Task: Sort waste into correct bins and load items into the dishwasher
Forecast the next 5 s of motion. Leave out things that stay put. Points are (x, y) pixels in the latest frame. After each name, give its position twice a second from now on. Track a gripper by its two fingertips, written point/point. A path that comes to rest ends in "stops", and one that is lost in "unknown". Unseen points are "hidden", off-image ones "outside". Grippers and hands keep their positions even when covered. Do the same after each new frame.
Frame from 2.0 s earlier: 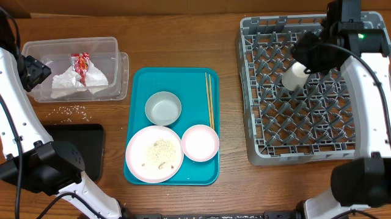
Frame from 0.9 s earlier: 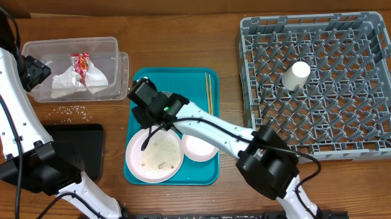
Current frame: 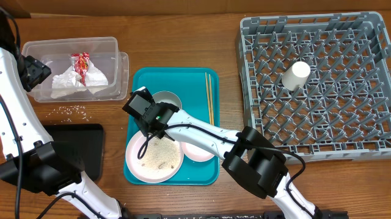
grey bowl: (164, 108) (166, 93) (290, 47) (288, 17) (290, 25) (291, 32) hidden hidden hidden (298, 52) (298, 52)
robot's right gripper: (149, 118)/(152, 116) (152, 92)/(152, 92) (276, 34)/(276, 34) (285, 8)/(285, 8) (283, 20)/(283, 20) (297, 20)/(297, 22) (332, 21)/(333, 26) (300, 23)/(307, 31) (202, 57)/(232, 59) (197, 66)/(227, 66) (200, 76)/(230, 75)

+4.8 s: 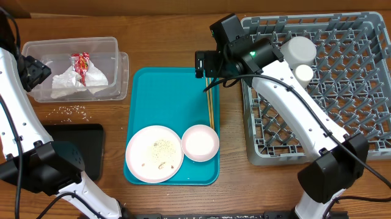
robot's right gripper: (197, 67)/(228, 66) (193, 88)/(223, 87) (177, 103)/(209, 109) (172, 107)/(203, 113) (171, 105)/(201, 112) (171, 105)/(201, 112) (171, 105)/(201, 112) (172, 107)/(203, 114) (167, 116)/(197, 126) (175, 125)/(199, 133) (184, 132)/(193, 135)

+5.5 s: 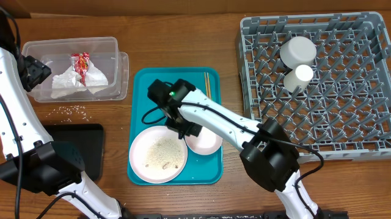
small pink bowl: (203, 136) (249, 91) (292, 79) (302, 82) (310, 94) (302, 92) (297, 94) (293, 96) (297, 98) (301, 98) (299, 96)
robot's right gripper: (188, 132)/(188, 132) (231, 80)/(231, 81) (275, 68)/(276, 68) (289, 65)/(289, 65) (292, 85)/(292, 85) (294, 77)/(294, 77) (291, 88)/(291, 88) (289, 89)/(289, 89) (301, 88)/(301, 89) (307, 87)/(307, 87) (303, 85)/(303, 85)

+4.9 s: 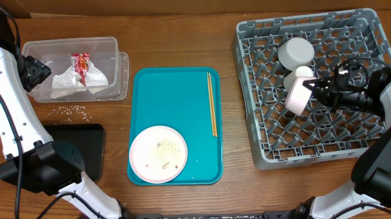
grey bowl: (296, 54) (296, 54) (295, 56) (291, 60) (289, 62) (287, 63) hidden (287, 63) (287, 63) (289, 62) hidden
small pink bowl: (299, 96) (300, 97) (307, 99) (315, 108) (320, 115) (324, 119) (324, 119) (327, 119) (325, 119) (314, 122) (306, 124)
white cup: (298, 80) (298, 80) (299, 82) (299, 86) (298, 88) hidden hidden (300, 89) (300, 89) (296, 88) (293, 88)
robot's right gripper: (303, 84)/(303, 84) (303, 86)/(303, 86) (315, 87)/(316, 89) (350, 115)/(357, 122) (308, 99)/(324, 109) (257, 91)/(287, 101) (235, 100)/(266, 97) (238, 112)/(258, 106) (240, 107)/(250, 105) (236, 87)/(240, 87) (235, 78)/(242, 80)

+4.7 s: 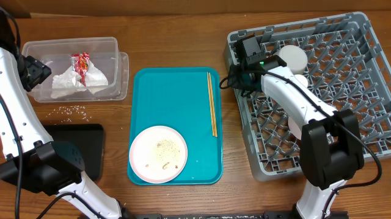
robot's right gripper: (233, 80)/(239, 81) (237, 73)/(247, 76) (245, 48)/(262, 50) (193, 77)/(215, 74) (183, 85)/(213, 85) (184, 87)/(214, 86) (188, 91)/(218, 90) (200, 103)/(210, 102) (202, 95)/(211, 95) (203, 102)/(211, 102) (207, 103)/(207, 103)

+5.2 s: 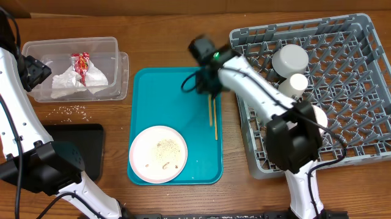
wooden chopstick: (209, 92) (262, 63) (257, 76) (253, 89) stops
wooden chopstick: (214, 108) (214, 108) (214, 108) (214, 108) (214, 108) (214, 108) (213, 108) (210, 109) (225, 95) (244, 77) (260, 63)
robot's right gripper: (211, 87)/(212, 87) (260, 61)/(261, 61) (246, 75)/(254, 74) (206, 85)/(227, 82) (203, 101)/(221, 98) (203, 102)/(218, 101) (202, 103)/(215, 102) (207, 106)/(210, 105) (209, 109)/(209, 109) (217, 82)/(217, 82) (257, 63)/(257, 63)

